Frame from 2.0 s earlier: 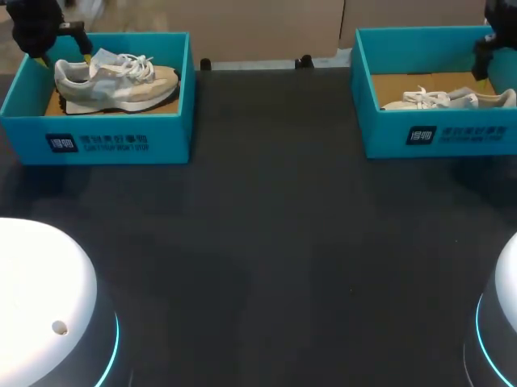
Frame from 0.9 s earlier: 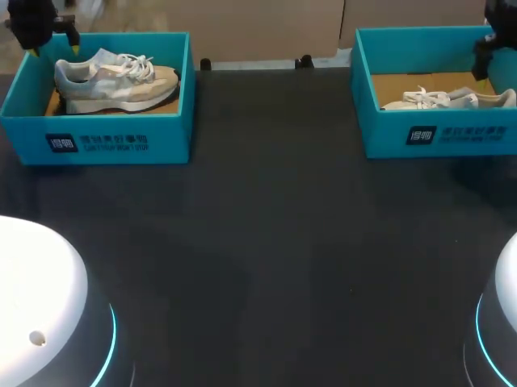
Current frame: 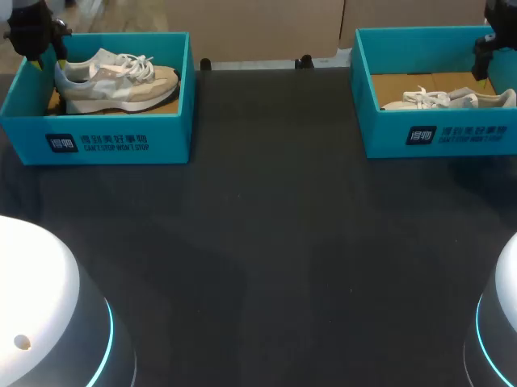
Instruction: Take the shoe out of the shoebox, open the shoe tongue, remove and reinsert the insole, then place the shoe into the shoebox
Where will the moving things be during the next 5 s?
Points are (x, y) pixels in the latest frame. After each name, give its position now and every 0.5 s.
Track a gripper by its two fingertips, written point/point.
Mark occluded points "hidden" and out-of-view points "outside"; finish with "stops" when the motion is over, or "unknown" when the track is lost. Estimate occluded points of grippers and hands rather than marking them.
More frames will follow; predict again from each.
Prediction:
beige and white sneaker: (117, 83) (117, 83) (117, 83) (117, 83) (116, 79) (107, 60) (99, 41) (92, 30) (91, 31) (92, 30) (92, 25)
robot's left gripper: (61, 66)/(43, 67) (72, 72)/(41, 74) (73, 77)/(44, 78) (73, 86)/(52, 86) (69, 88)/(56, 88) (64, 82)/(57, 82) (45, 49)/(38, 48) (34, 31)/(26, 30) stops

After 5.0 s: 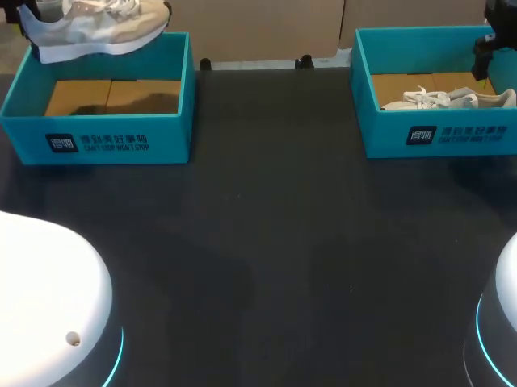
beige and white sneaker: (92, 25) (107, 27) (133, 41) (149, 46) (149, 46) (155, 50) (170, 65) (199, 94) (228, 123) (253, 148) (274, 170)
robot's left gripper: (32, 33)/(23, 33) (46, 38)/(37, 38) (66, 51)/(56, 51) (80, 53)/(71, 53) (80, 53)/(71, 52) (81, 54)/(72, 53) (100, 71)/(90, 71) (130, 105)/(120, 105) (153, 136)/(144, 136) (181, 165)/(171, 165) (206, 185)/(197, 185)

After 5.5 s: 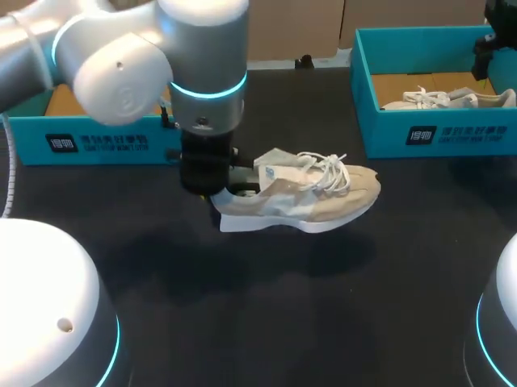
beige and white sneaker: (295, 193) (301, 210) (300, 223) (298, 227) stops
robot's left gripper: (215, 196)/(206, 195) (226, 213)/(218, 212) (230, 225)/(222, 223) (229, 229)/(221, 228) (250, 224)/(213, 220) (250, 215)/(206, 212) (243, 198)/(197, 200) (224, 195)/(177, 200) (221, 196)/(173, 202) (204, 185)/(158, 203) (181, 185)/(142, 214)

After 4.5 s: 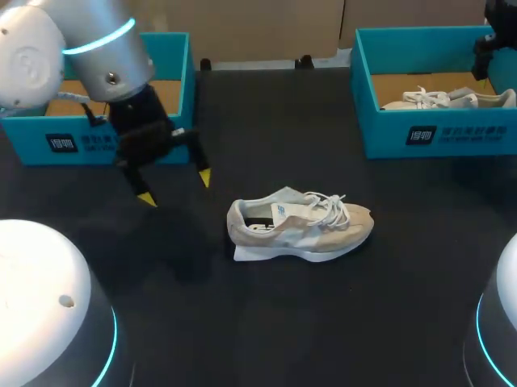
robot's left gripper: (204, 185)/(158, 203) (181, 185)/(142, 214) (159, 176)/(133, 216) (152, 176)/(134, 220) (142, 191)/(130, 233) (138, 203)/(133, 243) (138, 211)/(138, 247) (158, 208)/(157, 241) (177, 211)/(177, 245) (196, 216)/(195, 251) (196, 215)/(196, 250)

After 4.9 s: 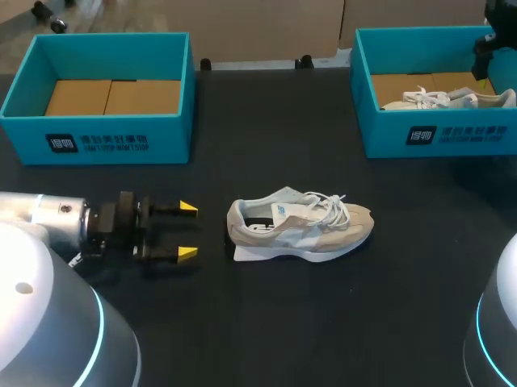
robot's left gripper: (196, 215)/(196, 250) (196, 215)/(196, 249) (210, 211)/(211, 247) (226, 213)/(228, 249) (238, 214)/(242, 249) (247, 214)/(250, 248) (251, 216)/(255, 250) (253, 219)/(257, 250) stops

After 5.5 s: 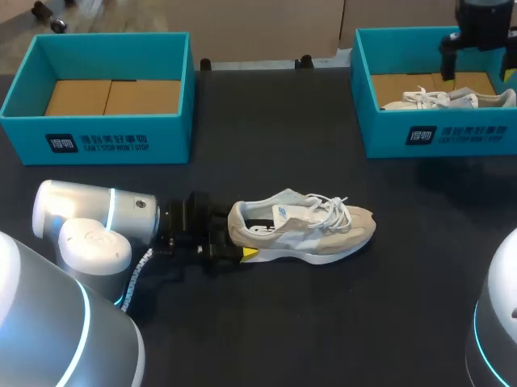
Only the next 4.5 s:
robot's right gripper: (454, 89)/(500, 80) (430, 101)/(478, 97) (389, 135)/(437, 129) (367, 157)/(413, 153) (367, 157)/(413, 153) (336, 160)/(383, 161) (295, 181)/(342, 180) (264, 200)/(310, 197) (257, 212)/(301, 208) (268, 217)/(311, 211)

